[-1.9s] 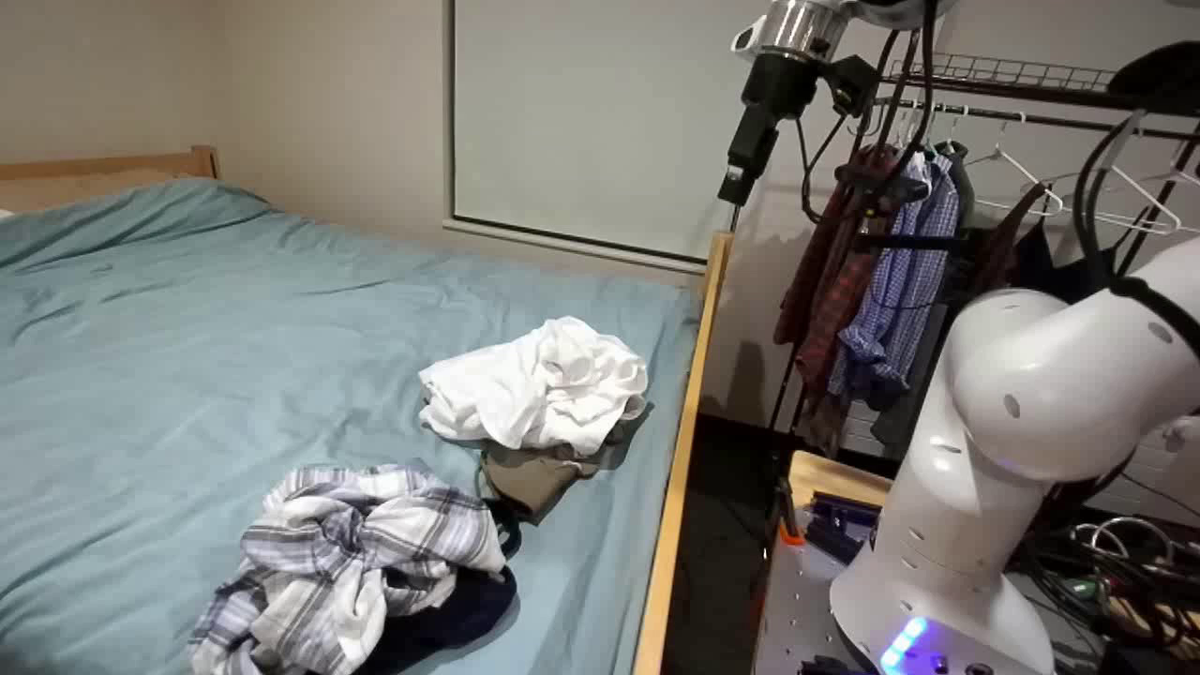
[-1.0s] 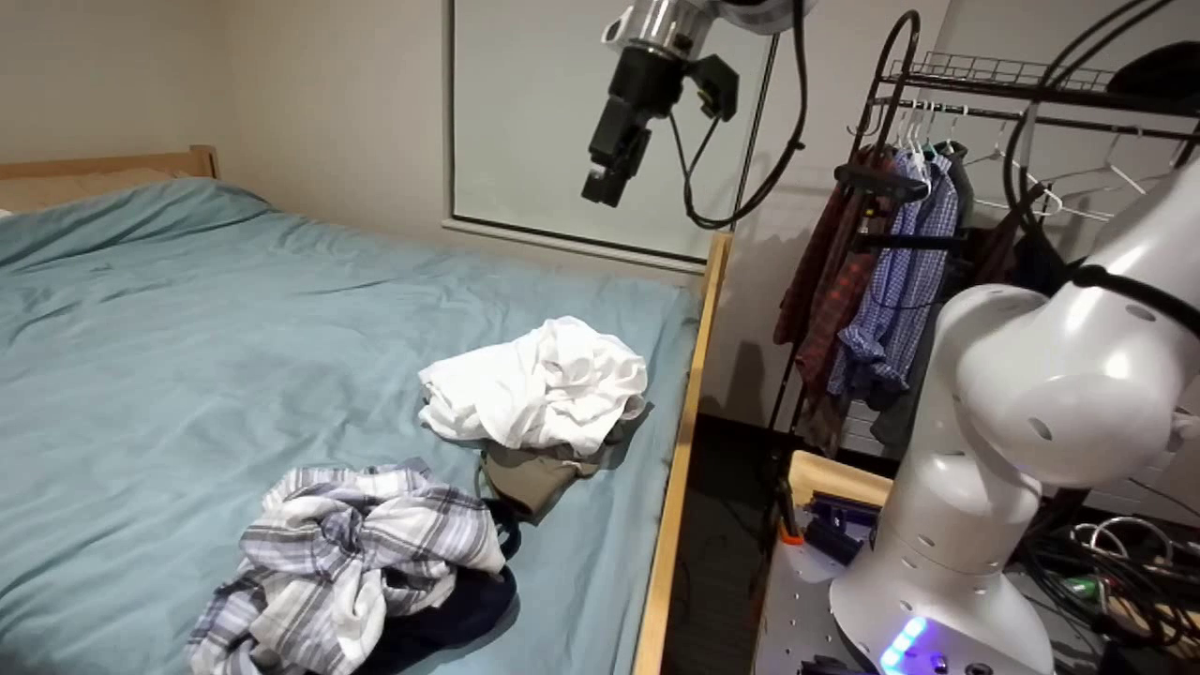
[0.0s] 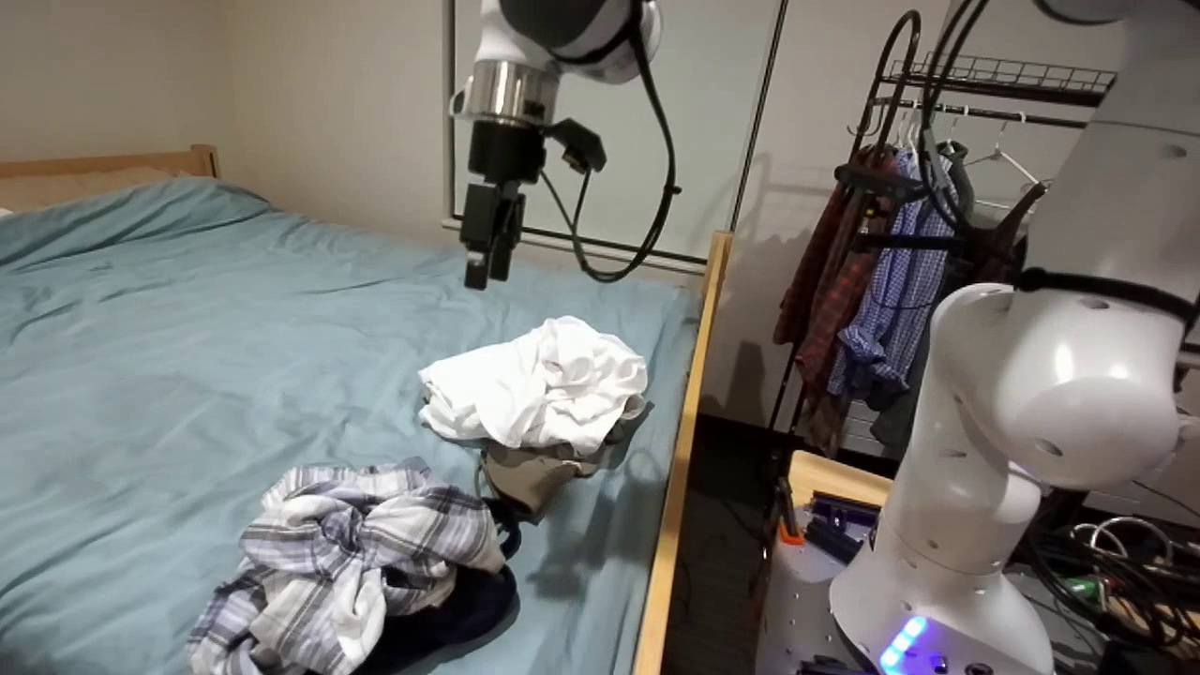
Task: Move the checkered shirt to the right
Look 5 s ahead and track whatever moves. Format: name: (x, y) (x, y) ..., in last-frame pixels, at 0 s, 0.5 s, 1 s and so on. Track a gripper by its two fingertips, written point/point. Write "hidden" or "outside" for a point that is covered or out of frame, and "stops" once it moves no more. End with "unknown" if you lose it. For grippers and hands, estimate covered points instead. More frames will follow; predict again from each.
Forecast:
grey and white checkered shirt: (343, 562) (343, 562) (343, 562) (342, 563) (336, 568) (330, 570) (322, 563) (314, 537) (306, 511) (304, 480) (306, 417)
gripper: (500, 280)/(478, 289) (435, 409)/(401, 437) (401, 466)/(362, 501) (396, 465)/(356, 501) (391, 515)/(346, 555) (372, 533)/(336, 567) (354, 541)/(339, 554) (340, 526)/(330, 533) (297, 436)/(286, 442) (319, 333)/(307, 336) (335, 215)/(322, 215)

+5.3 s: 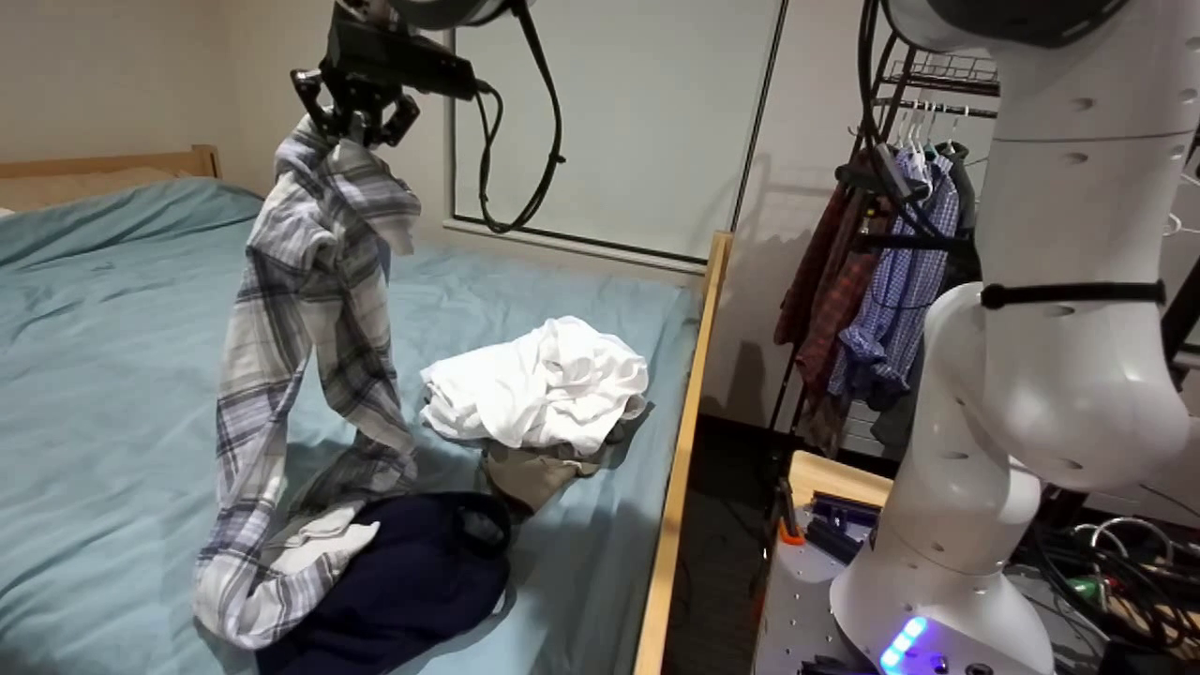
grey and white checkered shirt: (307, 375) (305, 427) (294, 504) (294, 533) stops
gripper: (352, 162)/(338, 160) (335, 254)/(321, 254) (305, 424)/(293, 429) (341, 482)/(323, 496) (400, 457)/(380, 477) (459, 411)/(437, 425) (487, 405)/(461, 412) (475, 409)/(455, 418) (468, 425)/(463, 448) (432, 422)/(436, 453) (379, 468)/(404, 503)

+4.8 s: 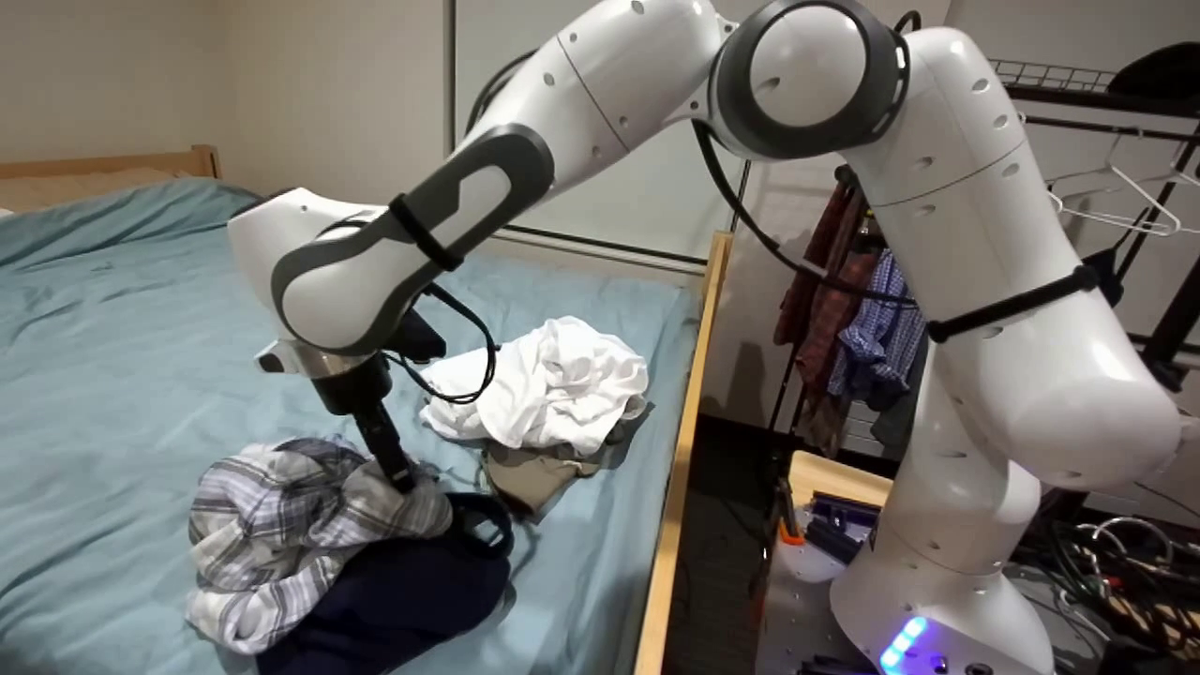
grey and white checkered shirt: (300, 533) (298, 533) (289, 534) (285, 538) (281, 541) (279, 542) (294, 519) (346, 458) (364, 433) (341, 479) (343, 480)
gripper: (392, 449)/(408, 485) (358, 465)/(397, 498) (310, 457)/(363, 485) (253, 495)/(321, 510) (268, 524)/(321, 520) (291, 525)/(316, 521) (305, 500)/(322, 501) (390, 404)/(401, 408) (397, 385)/(402, 390) (356, 491)/(356, 499) (363, 482)/(358, 502)

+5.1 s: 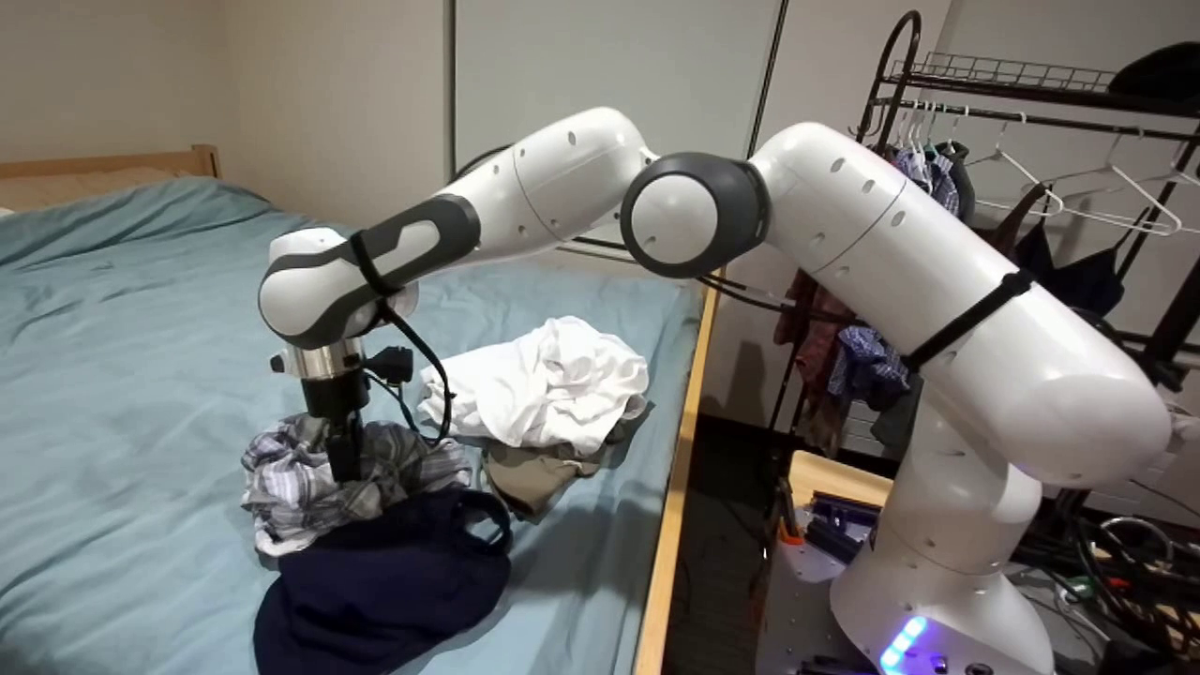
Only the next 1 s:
gripper: (363, 480)/(358, 501) (378, 445)/(370, 472) (399, 364)/(382, 393)

